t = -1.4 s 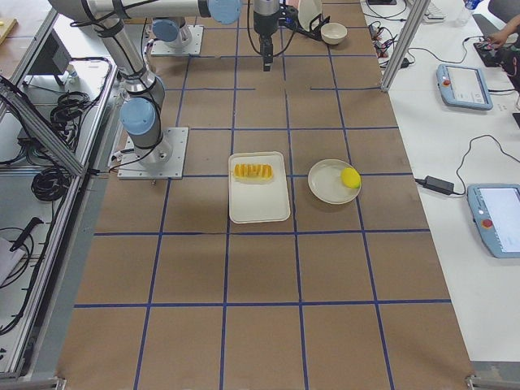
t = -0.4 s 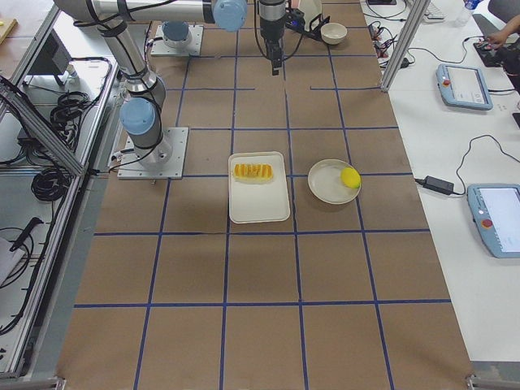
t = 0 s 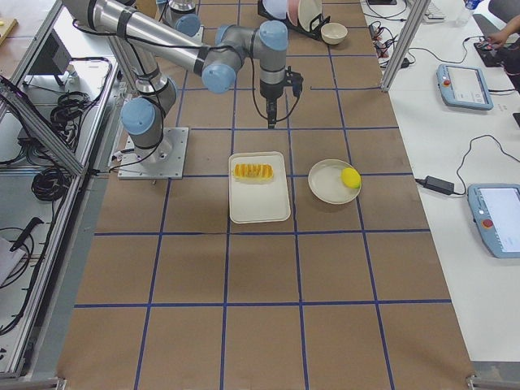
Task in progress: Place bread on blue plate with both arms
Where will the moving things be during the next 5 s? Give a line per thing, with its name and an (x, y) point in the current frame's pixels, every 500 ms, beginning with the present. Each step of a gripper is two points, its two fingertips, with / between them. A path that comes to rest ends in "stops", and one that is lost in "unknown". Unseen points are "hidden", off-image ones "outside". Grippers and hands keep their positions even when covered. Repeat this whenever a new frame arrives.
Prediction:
yellow ridged bread: (253, 171) (253, 171) (253, 171) (253, 171) (253, 171) (254, 170) (256, 153) (259, 122) (261, 99) (264, 77) (266, 55)
blue plate: (275, 5) (275, 5) (275, 5) (275, 5) (275, 5) (275, 5) hidden hidden hidden hidden (288, 50)
left gripper: (271, 128)/(271, 123) (264, 148)/(264, 142) (257, 167)/(257, 161) (254, 175)/(254, 169) (252, 179)/(253, 171) (254, 175)/(254, 169) (256, 157)/(256, 151) (259, 126)/(259, 120) (262, 102)/(262, 96) (265, 80)/(263, 75) (268, 58)/(265, 54)

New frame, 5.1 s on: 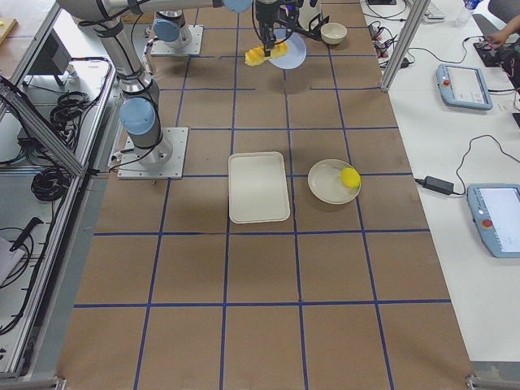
yellow ridged bread: (266, 53) (275, 59) (284, 65) (290, 71) (290, 75) (291, 78) (294, 84) (295, 87) stops
blue plate: (288, 50) (289, 64) (289, 79) (290, 88) stops
left gripper: (268, 56)/(266, 51) (277, 62)/(274, 57) (286, 68)/(283, 63) (291, 73)/(289, 68) (292, 77)/(290, 72) (293, 81)/(290, 76) (294, 84)/(291, 78) (304, 78)/(300, 71) (318, 66)/(314, 60) (331, 55)/(328, 50) (314, 61)/(312, 56)

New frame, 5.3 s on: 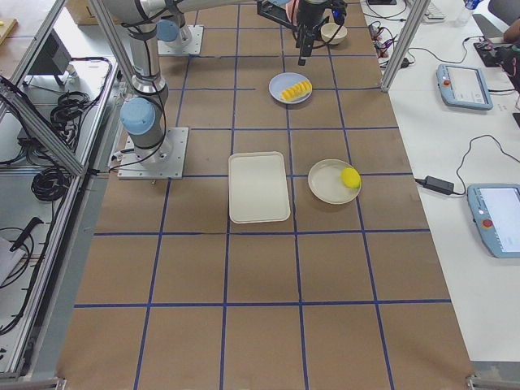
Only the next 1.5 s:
left gripper: (302, 65)/(301, 60) (295, 68)/(293, 63) (287, 71)/(286, 66) (277, 74)/(277, 69)

